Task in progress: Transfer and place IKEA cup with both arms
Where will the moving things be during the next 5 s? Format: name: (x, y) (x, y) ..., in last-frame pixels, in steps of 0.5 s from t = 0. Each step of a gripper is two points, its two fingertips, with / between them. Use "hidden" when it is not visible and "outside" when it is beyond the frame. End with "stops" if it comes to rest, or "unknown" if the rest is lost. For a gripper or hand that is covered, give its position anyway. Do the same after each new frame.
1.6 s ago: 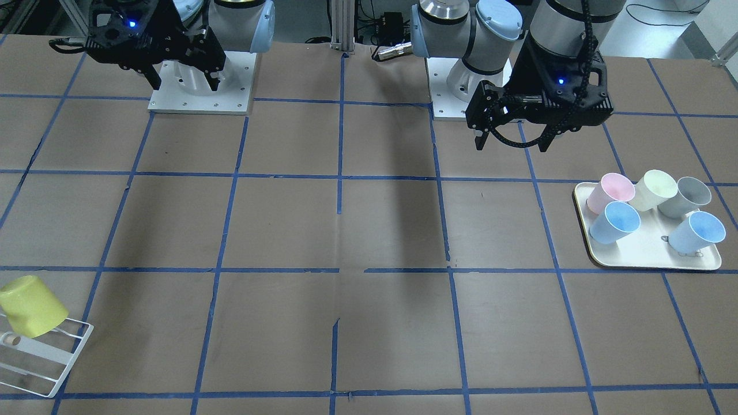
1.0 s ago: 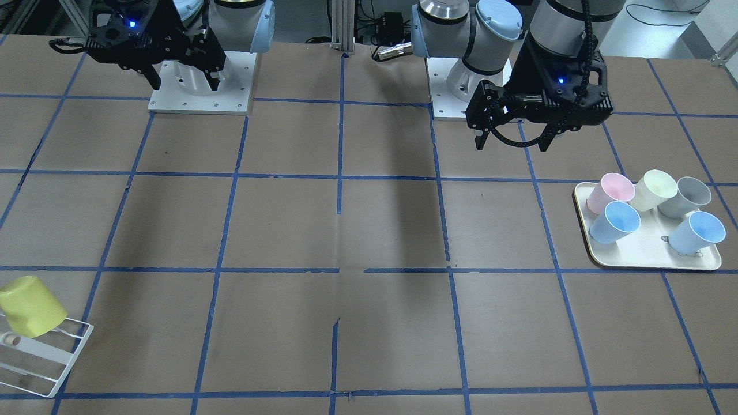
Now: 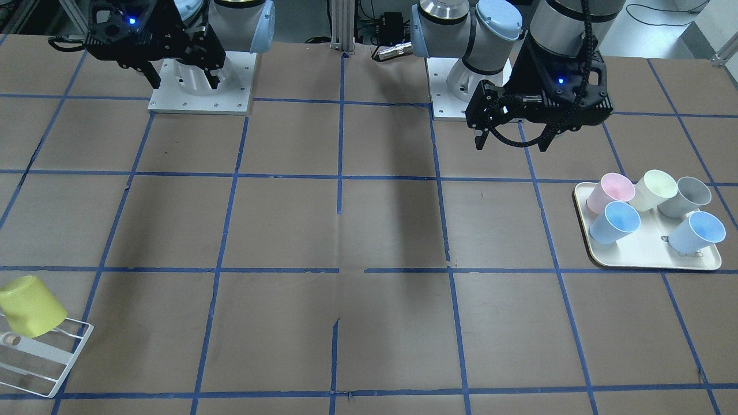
robot's right gripper: (214, 88)/(162, 88) (214, 88)/(162, 87) (214, 88)/(162, 88) (210, 92)/(158, 92) (176, 109)/(121, 116) (114, 150)/(53, 164) (86, 195)/(25, 215) (65, 237)/(4, 262) (57, 261)/outside (51, 270)/outside (51, 272)/outside

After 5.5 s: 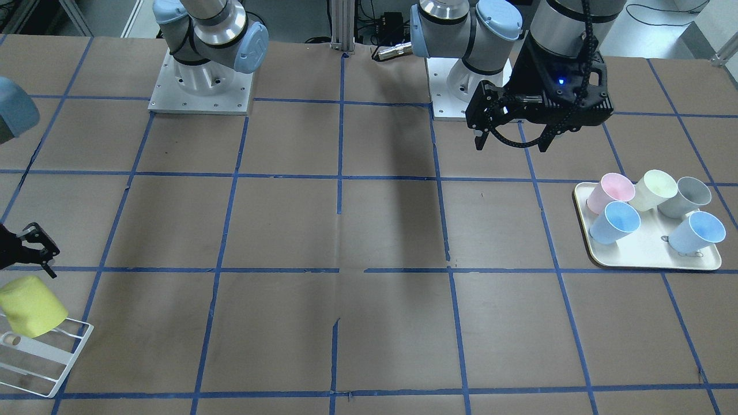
yellow plastic cup: (32, 305) (34, 305) (32, 303) (25, 294) (17, 285) (12, 266) (13, 242) (125, 190) (197, 152) (265, 114) (299, 102)
robot's left gripper: (538, 148)/(481, 147) (538, 149)/(481, 147) (538, 149)/(481, 147) (538, 148)/(481, 147) (538, 148)/(481, 147) (537, 149)/(480, 147) (542, 149)/(485, 148) (542, 149)/(486, 148) (541, 149)/(485, 148) (527, 155)/(473, 147) (488, 162)/(453, 135)
robot's right gripper: (53, 276)/outside (51, 278)/(1, 303) (43, 282)/(3, 302) (29, 283)/outside (25, 263)/outside (19, 242)/outside (23, 215)/outside (133, 162)/(101, 188) (230, 92)/(211, 128) (268, 71)/(255, 111) (291, 75)/(282, 115)

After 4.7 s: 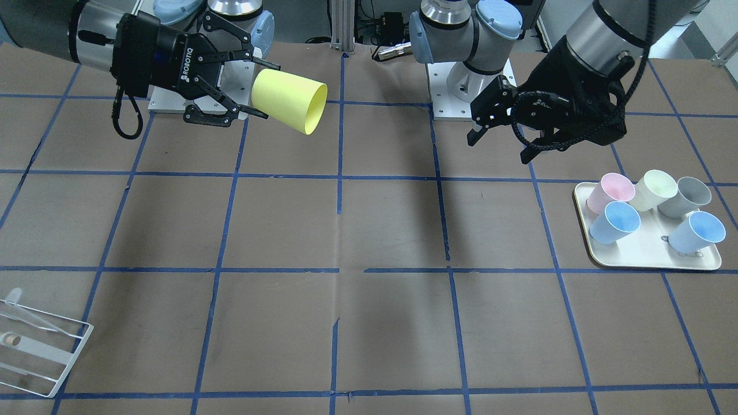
yellow plastic cup: (289, 100) (304, 103) (312, 105) (315, 107) (318, 109) (320, 109) (323, 108) (329, 106) (334, 104) (387, 126) (490, 172)
robot's left gripper: (520, 159)/(471, 143) (458, 161)/(432, 129) (381, 140)/(364, 101) (357, 120)/(339, 75) (343, 102)/(328, 63) (332, 97)/(325, 81) (332, 98)/(328, 88) (331, 91)/(331, 90) (332, 88)/(332, 87) (364, 115)/(364, 115) (464, 179)/(463, 178)
robot's right gripper: (279, 73)/(268, 113) (297, 75)/(289, 115) (302, 77)/(294, 117) (307, 76)/(300, 116) (307, 83)/(300, 122) (310, 81)/(304, 120) (311, 78)/(304, 117) (306, 66)/(297, 122) (299, 69)/(289, 125) (275, 78)/(262, 129) (254, 102)/(229, 132)

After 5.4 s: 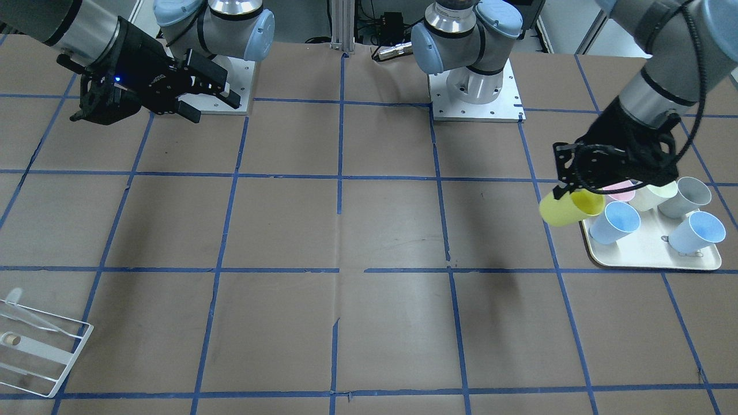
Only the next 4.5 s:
yellow plastic cup: (571, 207) (645, 214) (674, 220) (670, 225) (662, 227) (656, 227) stops
robot's left gripper: (554, 196)/(553, 196) (639, 204)/(638, 204) (670, 216)/(669, 216) (660, 222)/(660, 222) (663, 224)/(655, 223) (682, 214)/(653, 209) (660, 186)/(626, 183) (588, 163)/(551, 162) (528, 140)/(487, 139) (519, 131)/(467, 129)
robot's right gripper: (237, 106)/(201, 118) (223, 102)/(173, 100) (219, 107)/(169, 101) (215, 115)/(164, 108) (214, 115)/(161, 108) (214, 112)/(162, 106) (214, 110)/(162, 104) (214, 109)/(161, 104) stops

